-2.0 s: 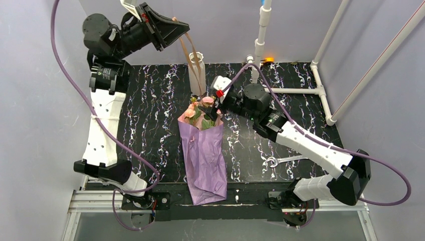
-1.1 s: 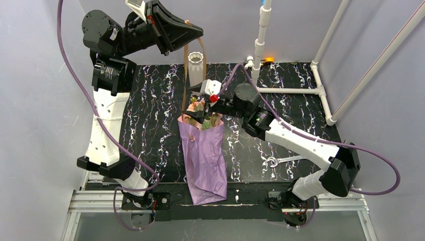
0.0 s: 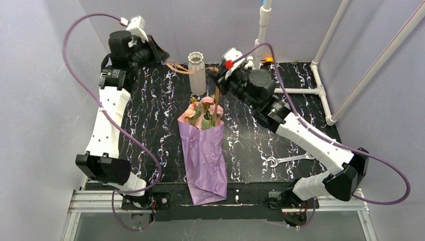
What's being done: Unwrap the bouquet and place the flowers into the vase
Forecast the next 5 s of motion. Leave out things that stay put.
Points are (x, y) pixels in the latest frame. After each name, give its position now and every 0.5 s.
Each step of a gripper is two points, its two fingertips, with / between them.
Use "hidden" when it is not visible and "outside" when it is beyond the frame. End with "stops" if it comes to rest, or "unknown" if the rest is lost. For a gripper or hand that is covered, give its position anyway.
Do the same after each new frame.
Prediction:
tan ribbon: (203, 79) (252, 87) (290, 103) (289, 115) (285, 117) (281, 123) (278, 127) stops
purple and pink wrapping paper: (203, 157) (203, 157) (203, 157) (203, 157) (204, 157) (207, 157) (212, 157) (216, 157) (220, 157) (219, 156) (217, 155)
left gripper: (169, 55)/(166, 60) (179, 74)/(170, 82) (186, 95)/(173, 102) (189, 116)/(177, 121) (198, 135)/(186, 138) (215, 148)/(208, 149) (231, 150)/(227, 150) (233, 142)/(227, 149) (227, 131)/(218, 148) (210, 136)/(206, 141) (175, 141)/(172, 142)
right gripper: (211, 71)/(213, 75) (257, 72)/(259, 76) (292, 82)/(294, 85) (287, 95)/(291, 101) (279, 91)/(285, 107) (284, 91)/(285, 113) (292, 85)/(287, 108) (276, 93)/(273, 115) (243, 115)/(247, 137) (245, 132)/(247, 139) (246, 135)/(248, 137)

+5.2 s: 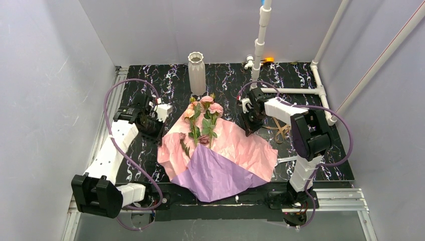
purple and pink wrapping paper: (216, 154) (208, 152) (207, 152) (207, 152) (207, 152) (208, 153) (209, 155) (210, 159) (211, 165) stops
small mauve rose: (187, 150) (190, 143) stops
small mauve rose with one leaf: (205, 154) (207, 147) stops
left gripper: (161, 142)/(159, 143) (154, 150)/(150, 153) (166, 134)/(156, 150) (174, 132)/(165, 139) (182, 138)/(171, 144) (187, 154)/(177, 159) (189, 185)/(183, 186) (193, 183)/(185, 187) (197, 156)/(183, 168) (198, 126)/(183, 130) (200, 120)/(184, 123)
right gripper: (246, 134)/(248, 136) (246, 119)/(249, 124) (236, 101)/(243, 118) (225, 111)/(229, 129) (236, 138)/(242, 153) (242, 145)/(247, 160) (240, 128)/(245, 144) (236, 119)/(241, 137) (231, 119)/(234, 137) (226, 116)/(228, 134) (226, 115)/(229, 133)

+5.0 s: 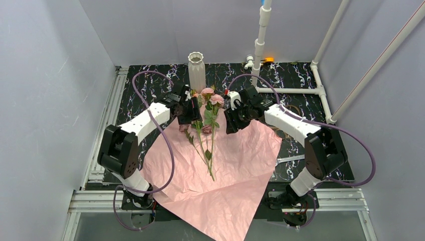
peach flower stem: (199, 127) (199, 127) (197, 113) (185, 51) (188, 17) (190, 14) (194, 23) (200, 32) (205, 39) stops
left gripper: (200, 120)/(184, 123) (200, 124)/(194, 126) (194, 108)/(190, 111) (184, 46)/(180, 52) (189, 11)/(185, 15) (191, 11)/(187, 14) (193, 24)/(189, 28) (196, 29)/(194, 39) (195, 29)/(197, 49) (179, 34)/(185, 54) (175, 52)/(179, 75)
right gripper: (226, 115)/(229, 133) (226, 116)/(232, 134) (228, 121)/(236, 138) (228, 118)/(234, 136) (229, 115)/(234, 134) (230, 115)/(234, 134) (230, 114)/(234, 133) (229, 108)/(232, 127) (226, 100)/(229, 118) (218, 96)/(221, 112) (213, 100)/(215, 112)

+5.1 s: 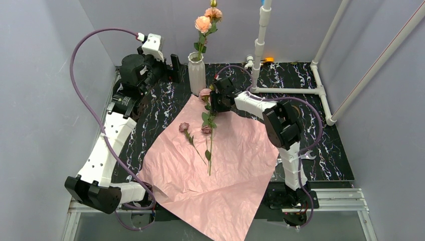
pink flower stem: (210, 123) (209, 119) (216, 98) (214, 73) (208, 48) (202, 23) (195, 21) (186, 36) (182, 43) stops
left gripper: (175, 56)/(178, 79) (175, 59)/(178, 82) (174, 59)/(177, 83) (169, 60)/(173, 84) (162, 61)/(169, 84) (154, 62)/(164, 85) (152, 65)/(163, 88) (155, 71)/(164, 94) (162, 93)/(164, 112) (177, 127)/(163, 135) (185, 125)/(173, 133)
right gripper: (212, 101)/(214, 113) (212, 100)/(213, 106) (223, 86)/(225, 93) (222, 65)/(225, 72) (215, 42)/(217, 49) (208, 19)/(210, 26) (200, 21)/(202, 27) (193, 42)/(196, 48) (190, 46)/(194, 56) (197, 47)/(204, 62) (216, 65)/(222, 80)

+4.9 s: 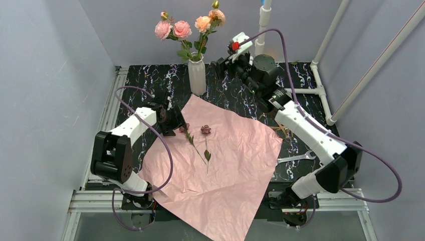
small mauve rose: (191, 140) (190, 133) (188, 118) (184, 57) (196, 38) (197, 39) (198, 48) (199, 55) stops
left gripper: (185, 127)/(172, 135) (186, 120)/(178, 127) (186, 107)/(182, 111) (182, 51)/(178, 57) (197, 33)/(193, 38) (198, 35)/(194, 40) (194, 38)/(193, 52) (184, 40)/(187, 60) (168, 54)/(174, 76) (158, 72)/(166, 96) (159, 74)/(166, 98)
right gripper: (214, 63)/(220, 78) (222, 72)/(229, 88) (229, 79)/(235, 97) (228, 81)/(232, 99) (227, 82)/(232, 100) (228, 82)/(232, 100) (224, 90)/(230, 109) (219, 101)/(225, 120) (212, 112)/(216, 131) (204, 120)/(208, 135) (202, 122)/(205, 131)

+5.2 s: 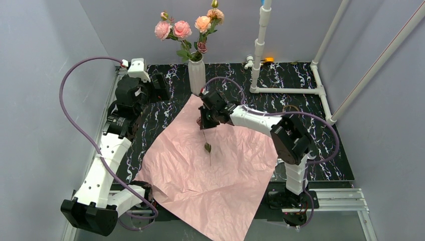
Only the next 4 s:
small mauve rose with one leaf: (205, 138) (199, 75) (194, 48) (194, 43) (193, 46) (192, 50) (193, 53) (197, 61) (198, 65)
left gripper: (159, 75)/(166, 99) (160, 72)/(168, 95) (160, 70)/(169, 93) (161, 68)/(169, 91) (160, 68)/(168, 91) (158, 68)/(166, 91) (156, 68)/(165, 92) (159, 72)/(165, 97) (165, 89)/(165, 112)
right gripper: (201, 123)/(204, 128) (196, 67)/(199, 73) (192, 43)/(195, 47) (192, 39)/(195, 43) (191, 42)/(194, 46) (190, 47)/(193, 51) (189, 52)/(193, 59) (189, 55)/(195, 68) (206, 75)/(213, 89)

